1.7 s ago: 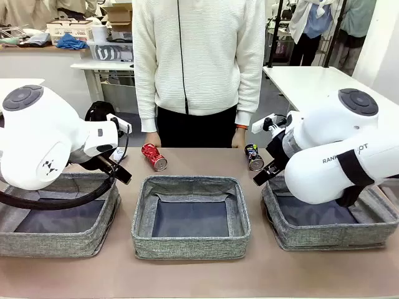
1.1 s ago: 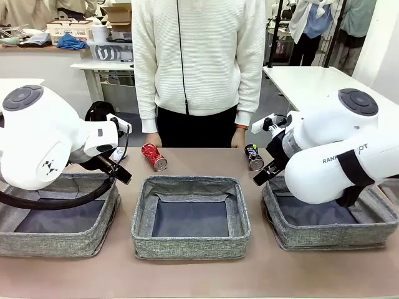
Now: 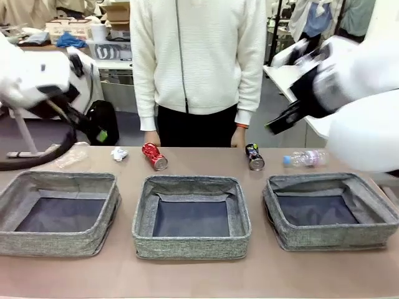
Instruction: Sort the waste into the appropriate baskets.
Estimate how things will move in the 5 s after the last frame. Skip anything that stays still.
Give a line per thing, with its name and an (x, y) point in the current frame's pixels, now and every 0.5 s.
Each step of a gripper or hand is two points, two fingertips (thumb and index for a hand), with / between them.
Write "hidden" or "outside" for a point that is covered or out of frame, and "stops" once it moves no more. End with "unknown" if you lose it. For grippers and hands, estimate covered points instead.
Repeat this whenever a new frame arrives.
hand on the left: (156, 150)/(152, 156) (157, 151)/(152, 157) (157, 151)/(152, 157) (157, 151)/(152, 157) (155, 147)/(148, 154) (148, 138)/(139, 147) (142, 128)/(130, 140) (139, 122)/(125, 136) (140, 123)/(127, 136) stops
robot's left gripper: (99, 135)/(78, 119) (93, 138)/(76, 123) (15, 136)/(23, 140) outside/(9, 150) outside/(3, 143) outside/(3, 144) outside/(3, 144) outside/(3, 144) (60, 130)/(50, 139) (110, 138)/(91, 139) (111, 137)/(89, 140)
robot's right gripper: (295, 106)/(271, 124) (309, 104)/(283, 117) (368, 130)/(359, 115) outside outside outside stops

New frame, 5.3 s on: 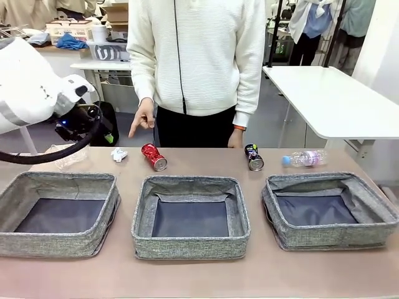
crumpled white paper: (119, 154) (119, 154) (119, 154) (119, 155) (119, 155) (119, 156) (115, 154) (100, 148) (80, 141) (67, 136) (124, 116)
hand on the left: (142, 123)/(130, 137) (143, 123)/(130, 138) (143, 124)/(132, 139) (143, 124)/(131, 139) (142, 124)/(131, 138) (142, 125)/(130, 138) (141, 125)/(128, 138) (139, 130)/(128, 141) (138, 142)/(130, 151) (137, 153)/(131, 158) (143, 153)/(138, 158)
hand on the right: (230, 149)/(234, 156) (231, 149)/(235, 156) (231, 149)/(235, 156) (230, 150)/(235, 156) (230, 150)/(235, 156) (230, 150)/(234, 156) (229, 150)/(233, 156) (225, 150)/(230, 156) (219, 150)/(224, 156) (214, 149)/(219, 156) (223, 151)/(227, 157)
robot's left gripper: (111, 139)/(86, 143) (117, 139)/(93, 142) (128, 152)/(106, 154) (131, 152)/(109, 155) (124, 156)/(119, 156) (122, 156)/(118, 156) (120, 156)/(118, 156) (98, 141)/(95, 141) (62, 140)/(58, 140) (74, 139)/(71, 139) (133, 121)/(128, 121)

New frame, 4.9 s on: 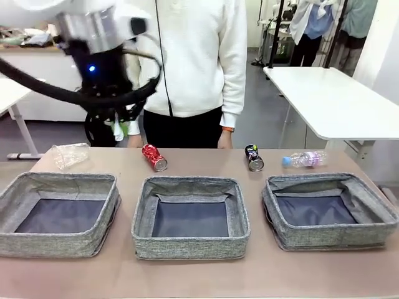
crumpled white paper: (118, 130) (147, 61) (164, 53) (180, 45) (187, 46) (188, 46) (188, 46) (188, 46) (188, 46) (188, 46) (132, 99)
hand on the left: (140, 153)/(134, 158) (158, 153)/(153, 158) (159, 152)/(154, 158) (160, 152)/(155, 158) (159, 152)/(154, 158) (159, 152)/(154, 158) (154, 151)/(147, 157) (132, 146)/(118, 155) (110, 141)/(88, 153) (102, 140)/(77, 152) (102, 140)/(77, 152)
hand on the right: (219, 151)/(224, 157) (235, 150)/(239, 156) (234, 150)/(238, 156) stops
robot's left gripper: (124, 131)/(119, 131) (153, 74)/(147, 74) (181, 58)/(175, 59) (194, 55)/(187, 57) (196, 57)/(190, 59) (196, 57)/(190, 59) (196, 57)/(190, 59) (196, 57)/(190, 59) (196, 57)/(190, 59) (196, 57)/(190, 59) (153, 86)/(148, 87)

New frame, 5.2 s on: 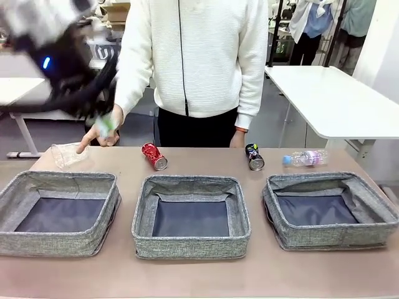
crumpled white paper: (104, 126) (73, 156) (64, 171) (70, 198) (69, 225) (66, 227) stops
hand on the left: (102, 140)/(77, 153) (102, 141)/(77, 154) (103, 142)/(78, 156) (104, 142)/(80, 156) (107, 139)/(86, 152) (133, 133)/(121, 139) (158, 142)/(152, 145) (162, 150)/(157, 155) (160, 151)/(154, 156) (157, 152)/(152, 158) (157, 153)/(152, 158)
robot's left gripper: (113, 125)/(109, 126) (71, 167)/(67, 169) (76, 167)/(61, 173) (75, 170)/(54, 178) (77, 166)/(41, 177) (80, 149)/(51, 166) outside outside outside stops

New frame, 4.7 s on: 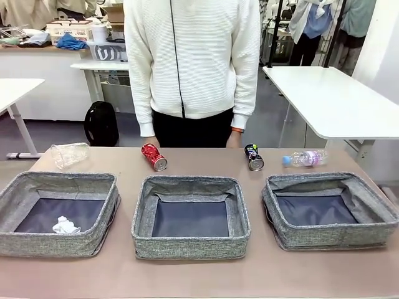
hand on the right: (228, 151)/(233, 157) (230, 139)/(239, 148) (232, 127)/(245, 139) (232, 119)/(249, 134) (232, 119)/(249, 133) stops
robot's right gripper: outside outside outside outside outside (311, 129)/(286, 129) (317, 128)/(292, 127) (290, 134)/(265, 136) (275, 150)/(251, 152) (270, 152)/(247, 153) (267, 156)/(244, 157)

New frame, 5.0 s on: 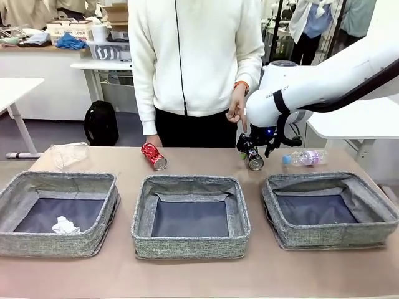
crushed black can: (254, 157) (254, 157) (254, 157) (255, 158) (262, 151) (313, 145) (319, 153) (317, 136) (248, 83) (180, 30) (178, 32)
hand on the left: (159, 152)/(153, 158) (159, 152)/(153, 158) (158, 152)/(153, 158) (157, 153)/(152, 158) (157, 153)/(152, 159) (153, 155)/(148, 161) (147, 156)/(142, 162) (146, 157)/(141, 163) (156, 156)/(151, 161) (166, 154)/(161, 160) (172, 153)/(166, 158)
hand on the right: (229, 118)/(246, 133) (228, 118)/(244, 133) (227, 119)/(244, 133) (227, 119)/(243, 134) (226, 120)/(241, 135) (224, 146)/(231, 148) (224, 151)/(229, 157) (226, 152)/(230, 158) (232, 153)/(236, 158) (238, 153)/(242, 159) (243, 153)/(247, 159)
robot's right gripper: (267, 156)/(244, 157) (264, 157)/(242, 158) (256, 162)/(253, 162) (261, 161)/(251, 161) (265, 159)/(255, 158) (318, 146)/(304, 145) (327, 155)/(312, 154) (323, 134)/(305, 135) (242, 73)/(217, 78) (192, 43)/(165, 45) (189, 44)/(163, 46)

